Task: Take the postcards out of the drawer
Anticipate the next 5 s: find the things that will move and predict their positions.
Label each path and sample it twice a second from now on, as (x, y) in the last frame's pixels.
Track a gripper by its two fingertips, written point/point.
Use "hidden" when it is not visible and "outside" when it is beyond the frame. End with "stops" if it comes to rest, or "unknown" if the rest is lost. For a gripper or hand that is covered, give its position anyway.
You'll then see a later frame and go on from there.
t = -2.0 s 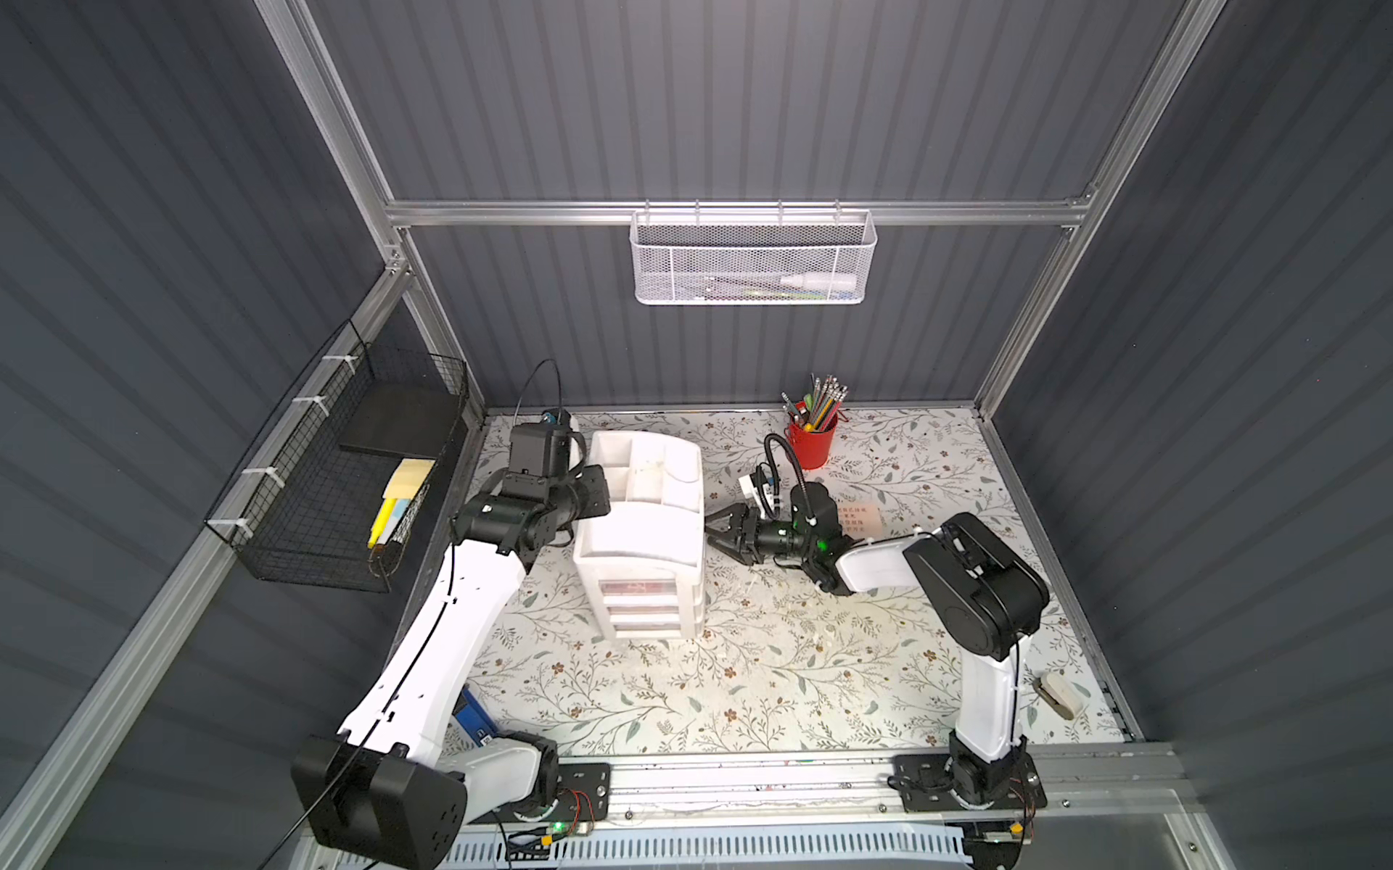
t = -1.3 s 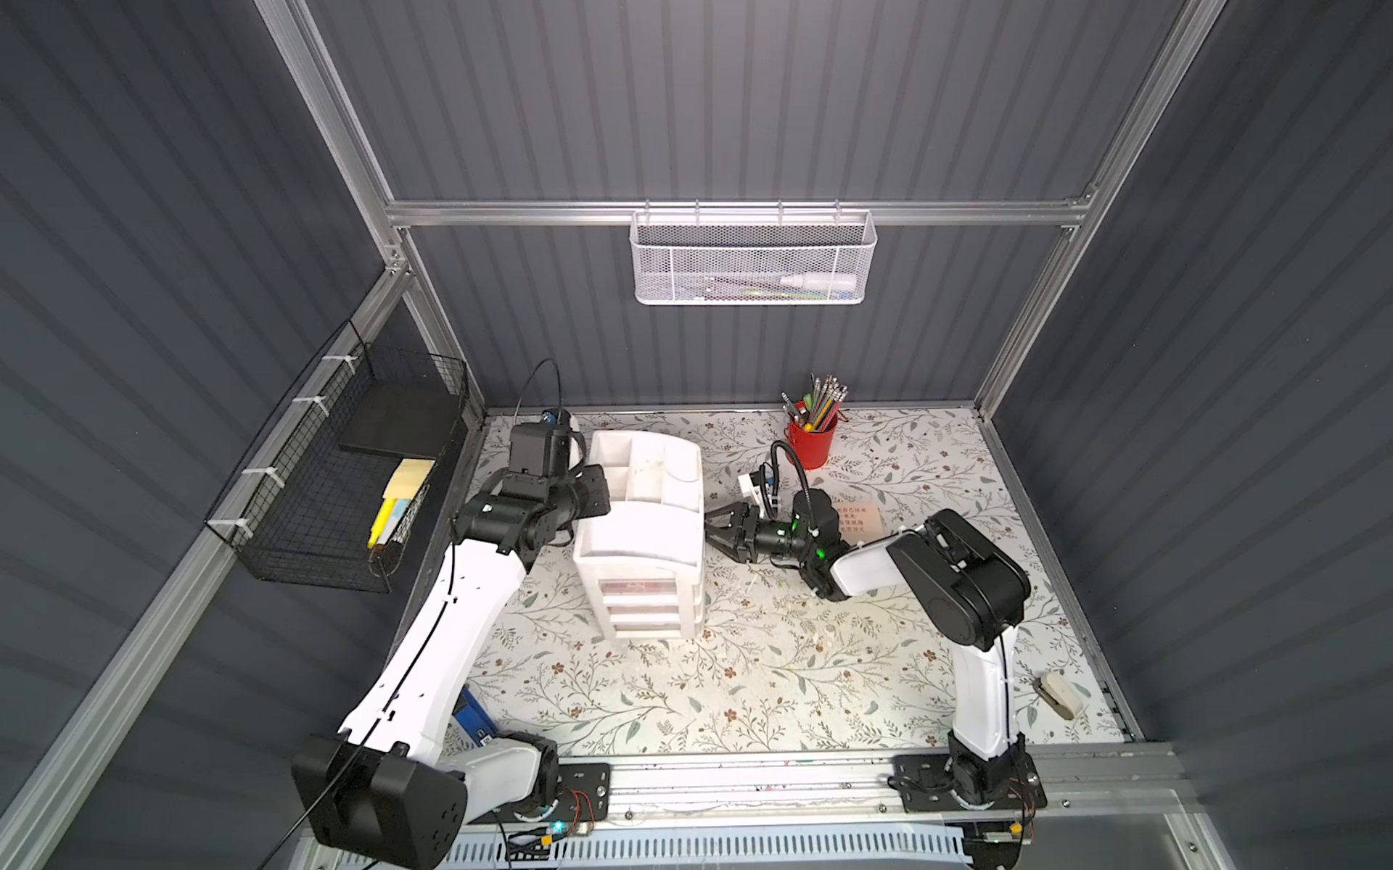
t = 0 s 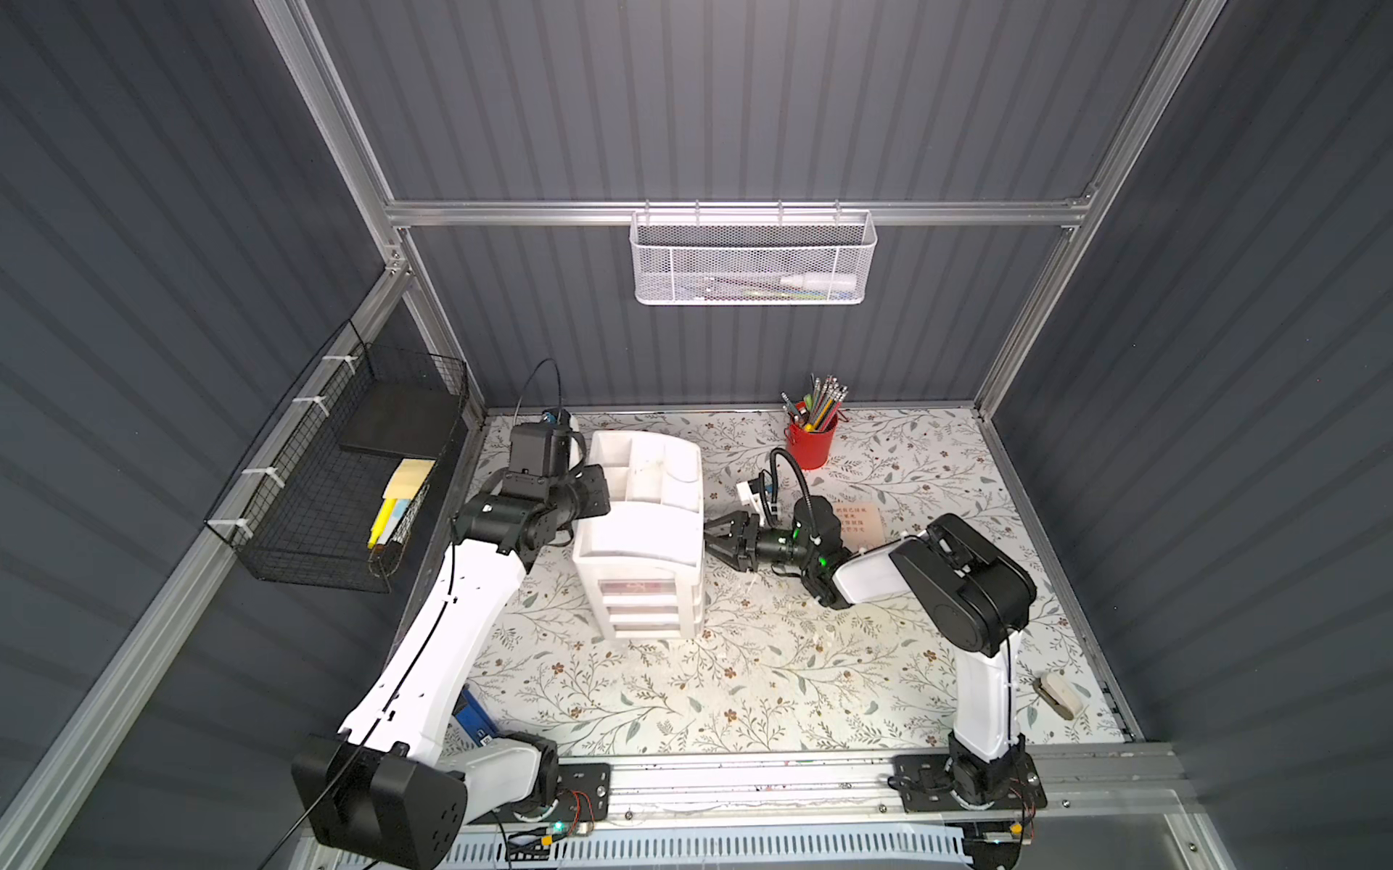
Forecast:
robot's right gripper: (694, 532)/(699, 545) (695, 537)/(699, 548) (702, 539)/(705, 549) (703, 536)/(706, 548) (710, 536)/(712, 549) (728, 532)/(729, 545) (741, 530)/(742, 541) (725, 549)/(732, 561) (723, 544)/(730, 555) stops

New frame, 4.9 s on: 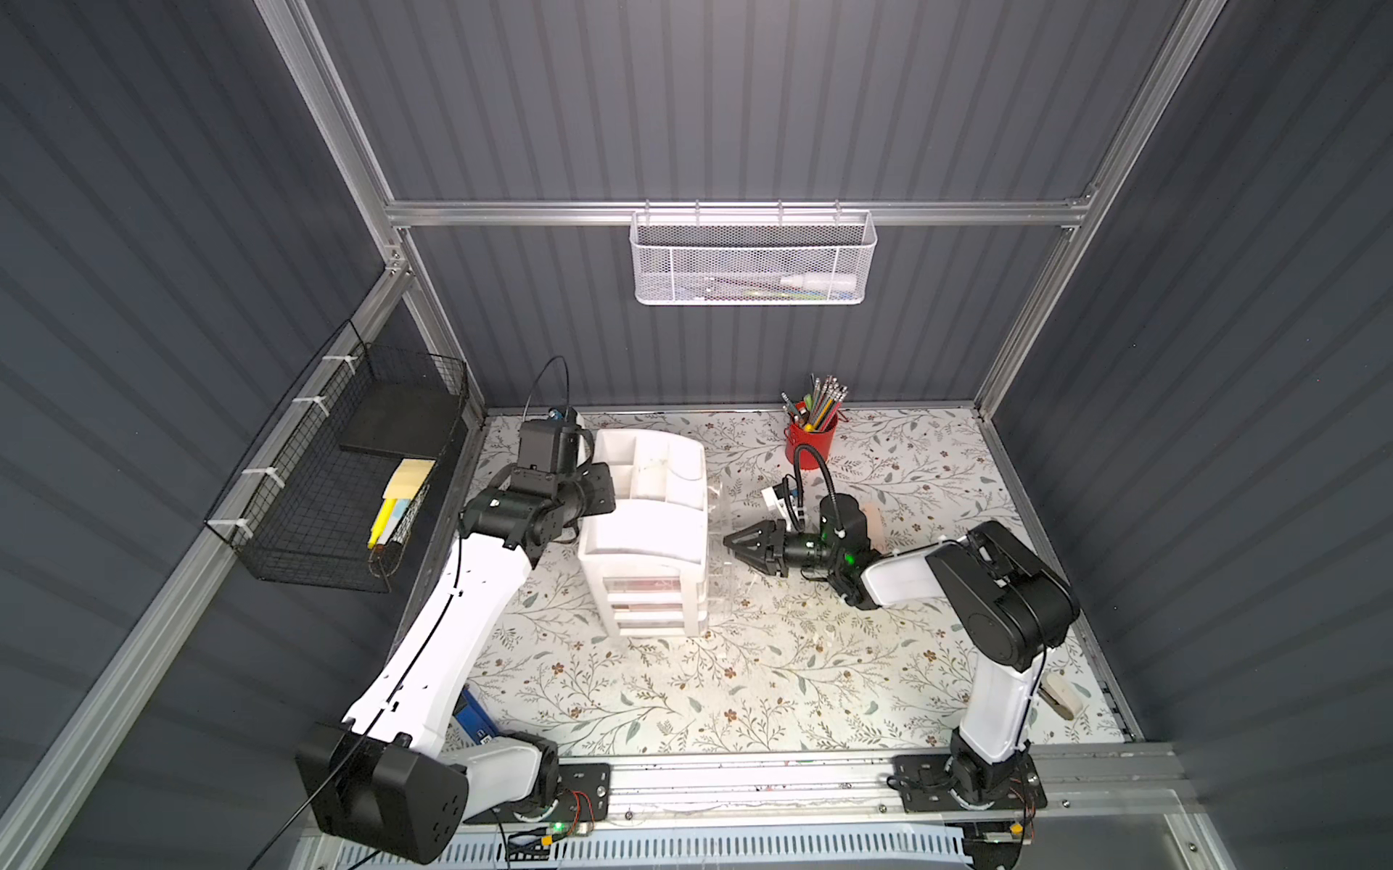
clear plastic drawer: (675, 542) (692, 542) (710, 542) (722, 542) stops
robot's right gripper: (724, 543)/(728, 550) (739, 543)/(744, 551) (756, 542)/(761, 551) (768, 540)/(773, 549) (770, 542)/(775, 551) (774, 536)/(784, 549) (769, 513)/(789, 522) (740, 532)/(766, 536) (721, 546)/(748, 549) (712, 552)/(740, 554) (709, 554)/(738, 555)

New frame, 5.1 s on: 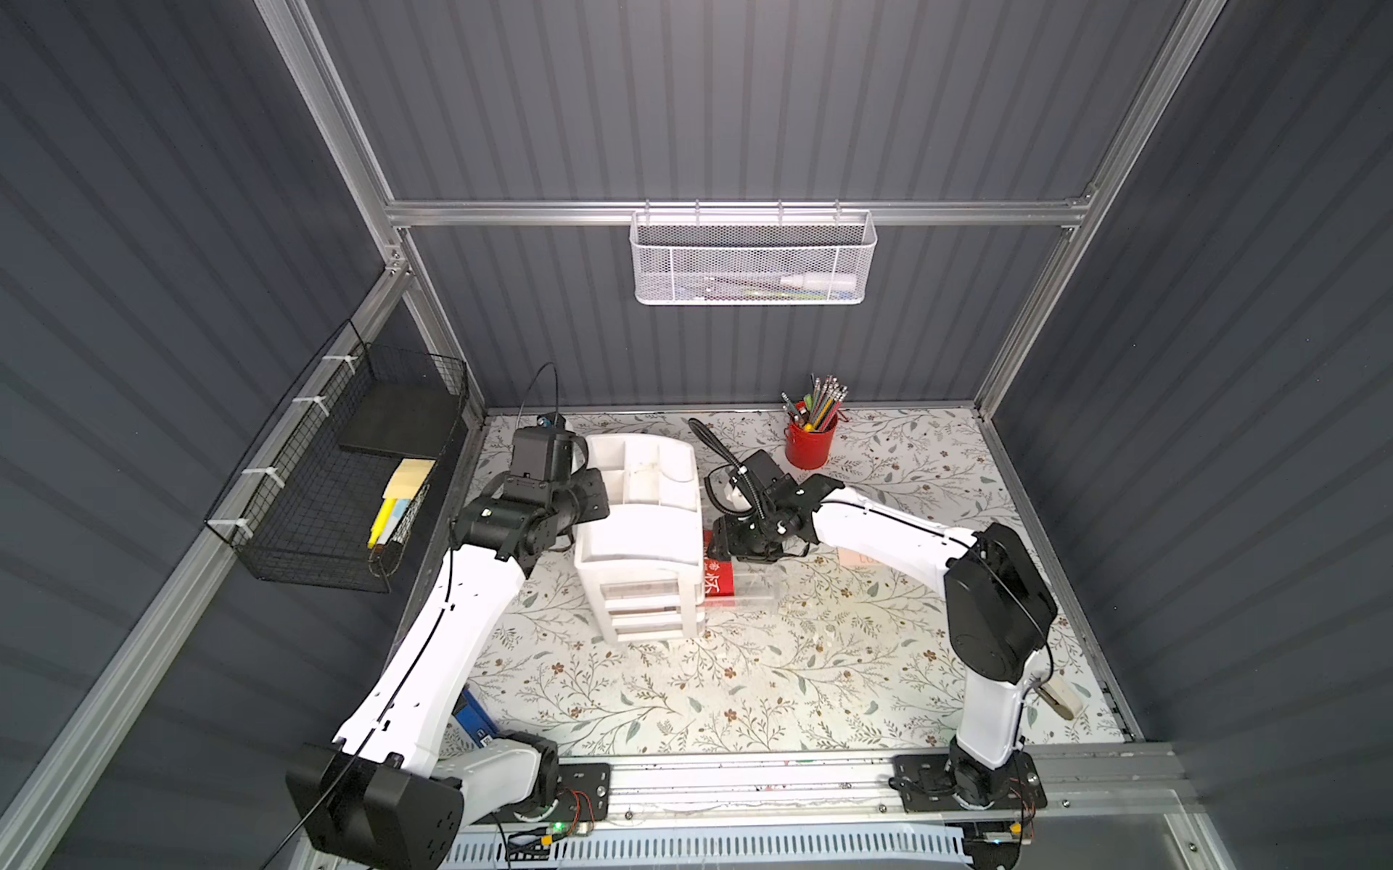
red postcard with Chinese characters: (712, 563) (708, 563) (707, 563) (706, 562) (704, 561) (703, 560) (701, 559) (714, 547) (730, 531) (773, 512) (835, 508)
robot's right gripper: (709, 554)/(737, 555) (700, 555)/(728, 558) (699, 554)/(726, 558) (702, 548)/(727, 554) (699, 543)/(722, 550) (699, 543)/(716, 548) (706, 548)/(714, 550) (711, 546)/(712, 546) (729, 527)/(731, 527) (786, 497)/(787, 498) (856, 501)/(857, 502)

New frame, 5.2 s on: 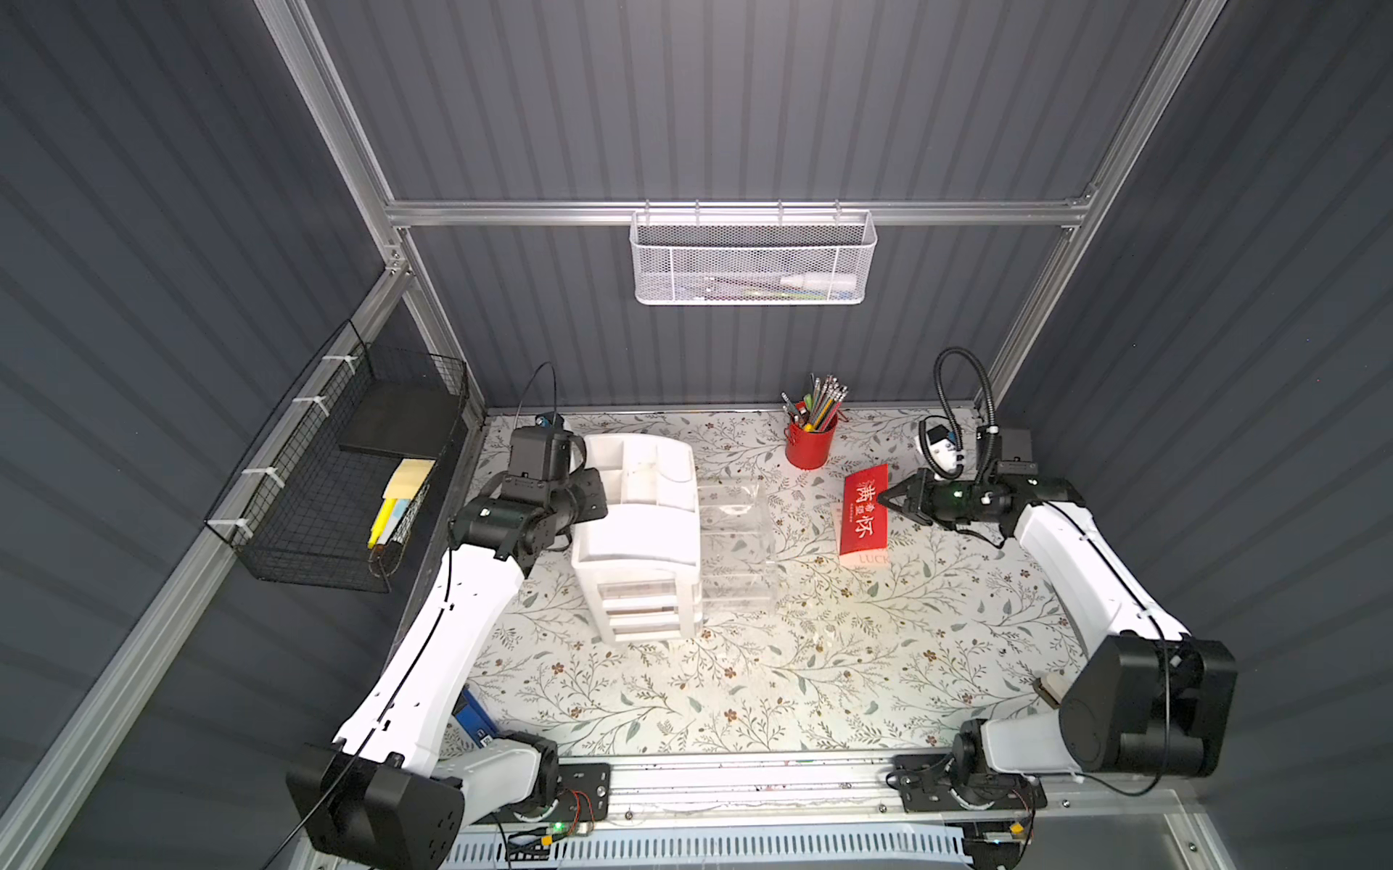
red postcard with Chinese characters: (864, 509) (918, 488) (929, 501) (922, 524) (919, 532) (914, 538) stops
robot's right gripper: (880, 499)/(881, 499) (933, 478)/(934, 478) (940, 495)/(941, 496) (930, 514)/(931, 515) (928, 520)/(930, 521) (929, 525)/(934, 529) (934, 521)/(941, 525) (938, 487)/(945, 491) (886, 495)/(892, 499) (851, 525)/(856, 527) (822, 537)/(826, 538)

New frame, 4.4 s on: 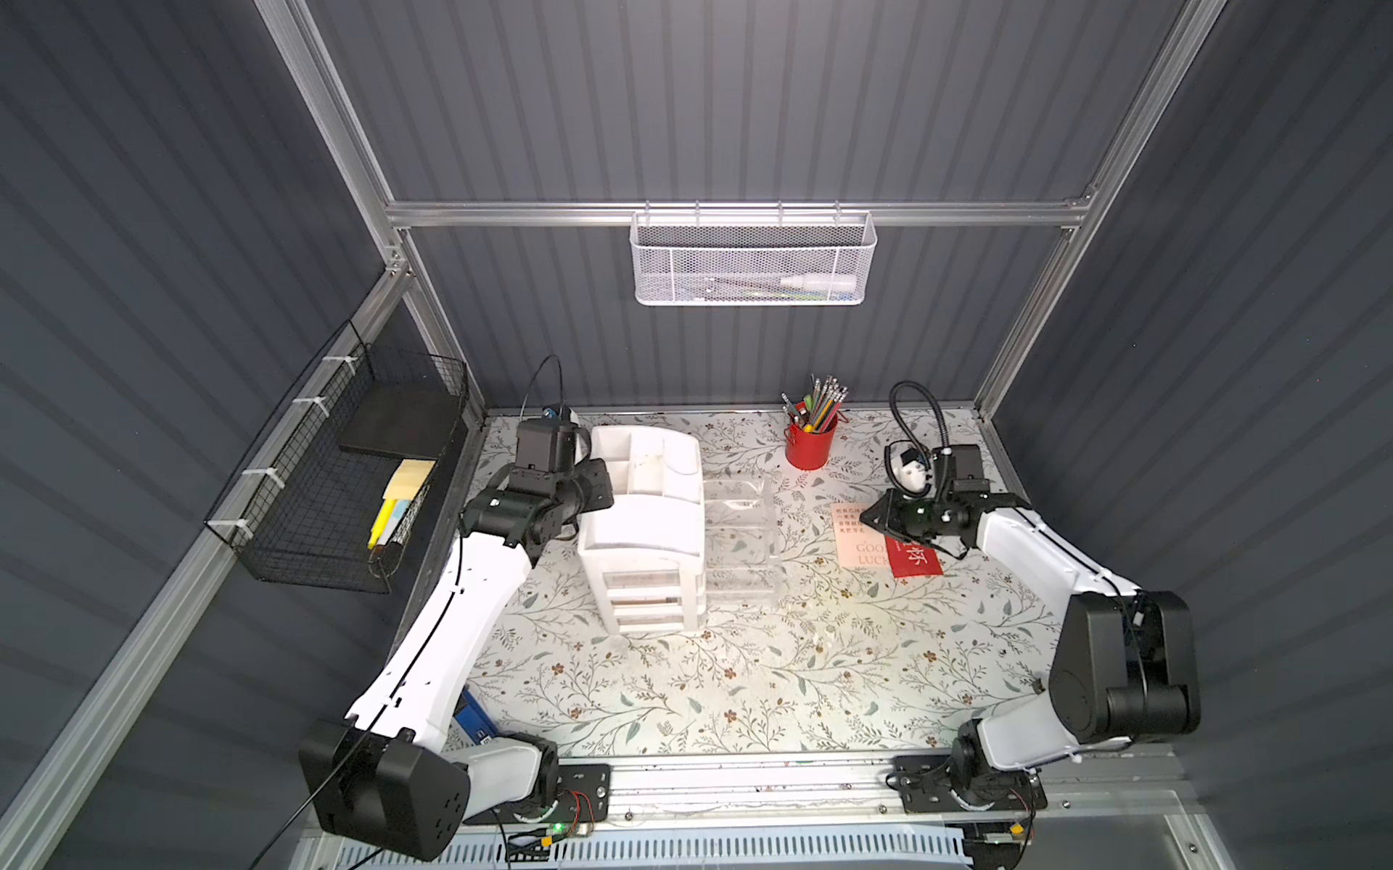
clear plastic drawer: (738, 539) (738, 539) (738, 539) (735, 539) (719, 539) (703, 539) (683, 539) (666, 539) (655, 539) stops
robot's right gripper: (861, 517)/(867, 520) (830, 534)/(834, 535) (805, 541)/(809, 542) (786, 530)/(790, 530) (772, 524)/(775, 524) (752, 526)/(755, 526) (736, 528)/(739, 528) (720, 534)/(723, 534) (702, 536)/(706, 536) (703, 537)/(707, 537) (712, 549)/(719, 550)

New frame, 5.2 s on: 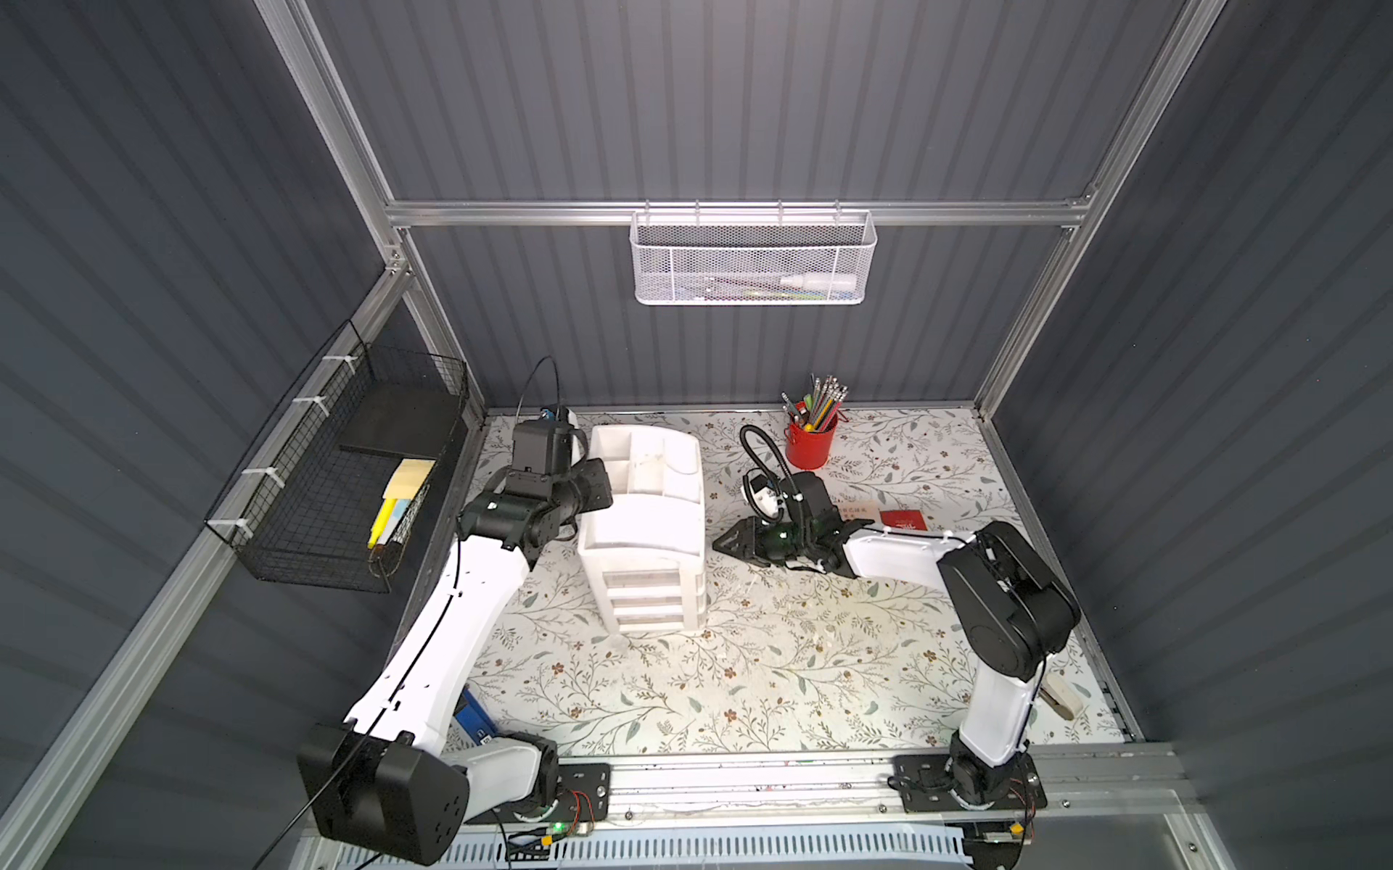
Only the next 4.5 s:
robot's right gripper: (713, 546)/(723, 550) (707, 547)/(718, 555) (701, 546)/(712, 557) (698, 546)/(707, 557) stops

